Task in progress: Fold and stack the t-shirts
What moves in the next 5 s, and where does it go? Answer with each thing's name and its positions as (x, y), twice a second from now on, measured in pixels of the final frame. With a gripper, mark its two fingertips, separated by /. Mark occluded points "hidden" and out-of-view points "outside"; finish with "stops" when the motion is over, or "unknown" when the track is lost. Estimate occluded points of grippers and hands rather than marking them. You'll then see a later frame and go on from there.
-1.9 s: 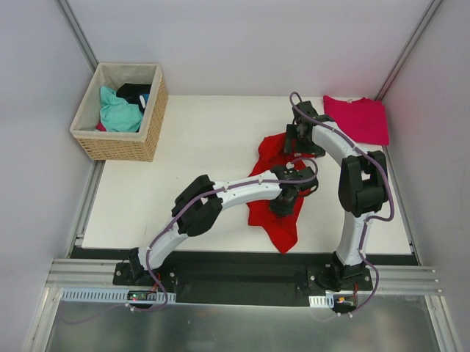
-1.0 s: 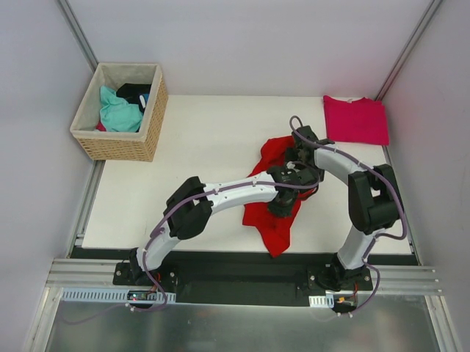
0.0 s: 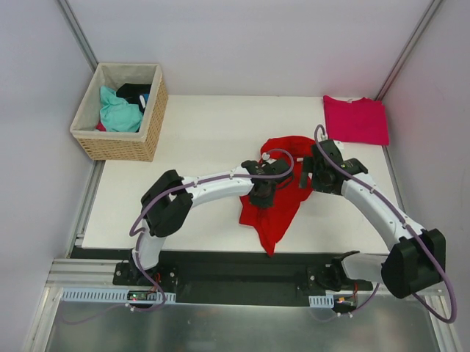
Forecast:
red t-shirt: (279, 187) (279, 187) (279, 187) (279, 187) (279, 187) (279, 187) (279, 187) (279, 187) (276, 186) (268, 186) (257, 182)
robot's left gripper: (263, 207)/(264, 207) (263, 206)/(278, 209) (265, 207)/(274, 209) (261, 209)/(270, 211) (268, 212)/(277, 214) (268, 215)/(276, 217) (270, 214)/(272, 215) (269, 214)/(269, 214) (258, 183)/(259, 183) (215, 163)/(216, 163) (183, 156)/(184, 156)
robot's right gripper: (306, 186)/(332, 190) (303, 191)/(329, 194) (301, 192)/(328, 195) (296, 195)/(323, 196) (295, 196)/(322, 197) (294, 196)/(321, 197) (294, 197)/(320, 197) (293, 197)/(320, 197) (294, 191)/(320, 191) (283, 153)/(309, 154) (286, 146)/(310, 149)

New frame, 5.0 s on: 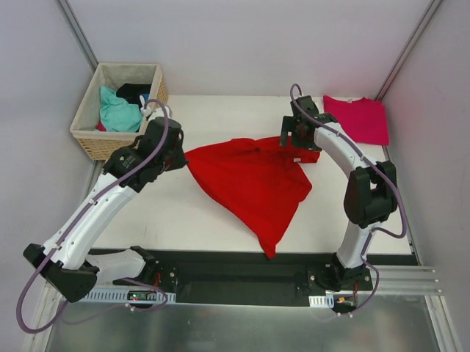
red t-shirt: (257, 182) (245, 187) (244, 187) (243, 187) (243, 186) (256, 182) (270, 184) (248, 216) (243, 225) (242, 220) (242, 219)
robot's left gripper: (183, 156)/(183, 156) (175, 149)/(175, 149) (174, 148)/(175, 148) (174, 148)/(174, 148) (173, 148)/(173, 148) (173, 136)/(173, 136) (138, 144)/(138, 144) (152, 143)/(152, 143) (180, 167)/(181, 167) (180, 153)/(181, 153) (177, 151)/(177, 151)
robot's right gripper: (286, 146)/(310, 149) (271, 153)/(294, 155) (265, 159)/(287, 159) (272, 152)/(289, 153) (282, 151)/(283, 151) (290, 127)/(290, 127) (347, 160)/(347, 160) (311, 152)/(311, 152) (301, 180)/(304, 180) (281, 144)/(305, 147) (291, 168)/(315, 170)

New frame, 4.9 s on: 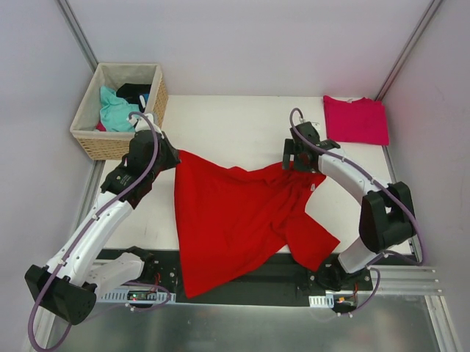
red t-shirt: (242, 219) (242, 220) (242, 218) (244, 204) (254, 191) (243, 210) (239, 201) (239, 194) stops
robot's left gripper: (177, 151)/(177, 151) (177, 155)/(178, 155) (176, 155)/(176, 155) (160, 139)/(161, 139) (131, 144)/(132, 144) (145, 147)/(146, 147) (176, 138)/(176, 138) (182, 124)/(183, 124) (182, 132)/(183, 131) (181, 136)/(182, 135) (182, 138)/(182, 138)
robot's right gripper: (290, 167)/(314, 169) (296, 172)/(305, 173) (300, 172)/(300, 172) (321, 115)/(321, 115) (352, 146)/(352, 146) (323, 140)/(323, 140) (300, 139)/(300, 139) (294, 121)/(316, 126) (290, 120)/(311, 125) (299, 133)/(307, 136) (299, 132)/(306, 134)

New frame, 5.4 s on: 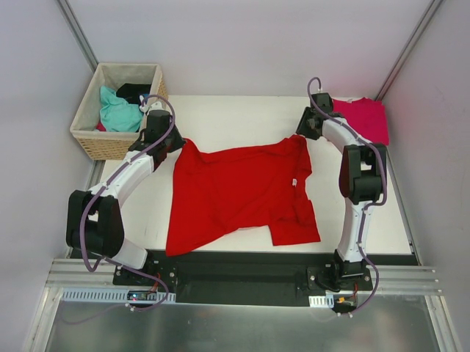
red t-shirt: (239, 191) (239, 191) (239, 191) (242, 202) (248, 221) (245, 248) (241, 263) (254, 232) (238, 208) (235, 195) (236, 170)
robot's left gripper: (182, 139)/(183, 139) (182, 139)/(183, 139) (182, 139)/(183, 139) (179, 122)/(179, 122) (97, 146)/(97, 147) (25, 214)/(25, 216) outside (127, 119)/(128, 119) (161, 132)/(162, 131) (177, 114)/(177, 114) (163, 101)/(164, 101)
robot's right gripper: (299, 133)/(306, 135) (299, 139)/(302, 141) (300, 138)/(300, 138) (305, 97)/(305, 97) (387, 116)/(387, 116) (463, 172)/(463, 172) outside (382, 84)/(382, 84) (307, 111)/(307, 111) (305, 99)/(305, 99) (303, 95)/(303, 95)

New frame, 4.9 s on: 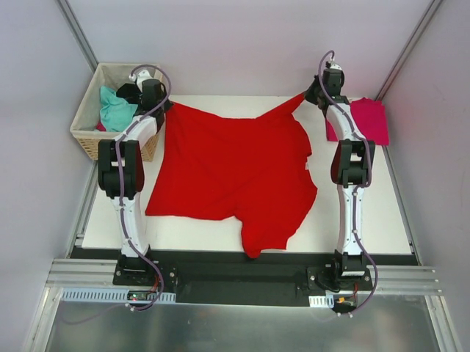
red t-shirt: (236, 169) (236, 170) (236, 170) (236, 170) (241, 172) (246, 173) (251, 175) (254, 177) (254, 177) (252, 164) (251, 152)
robot's left gripper: (165, 101)/(166, 100) (163, 97)/(182, 87) (170, 112)/(191, 102) (165, 172)/(186, 162) (164, 188)/(186, 176) (163, 191)/(185, 180) (167, 188)/(189, 177) (193, 193)/(214, 185) (194, 187)/(215, 178) (193, 172)/(212, 161) (192, 151)/(210, 139)
robot's right gripper: (305, 94)/(305, 94) (291, 93)/(307, 102) (266, 117)/(289, 121) (278, 194)/(301, 197) (273, 201)/(296, 204) (287, 196)/(309, 203) (303, 183)/(324, 194) (284, 152)/(306, 160) (278, 174)/(299, 181) (276, 164)/(297, 171) (277, 144)/(297, 153)

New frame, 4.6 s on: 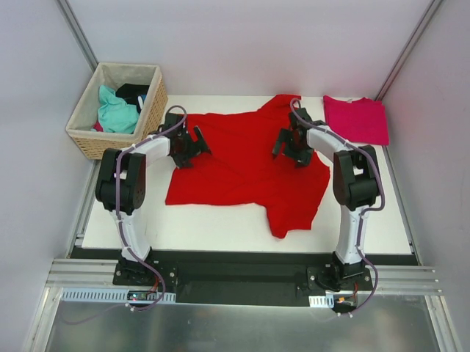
red t-shirt: (251, 161) (251, 149) stops
robot's left gripper: (192, 165)/(210, 153) (194, 151)/(211, 140) (234, 164)/(255, 160) (260, 209)/(283, 210) (266, 224)/(283, 224) (264, 205)/(273, 204) (268, 208)/(274, 208) (269, 212)/(276, 211) (267, 216)/(274, 216) (271, 216)/(272, 216) (291, 193)/(292, 193)
robot's right gripper: (276, 159)/(296, 166) (278, 146)/(298, 154) (288, 167)/(312, 173) (311, 186)/(337, 193) (318, 189)/(344, 196) (317, 192)/(344, 199) (316, 194)/(342, 202) (314, 196)/(339, 203) (314, 196)/(339, 203) (313, 196)/(339, 203) (305, 208)/(330, 215)

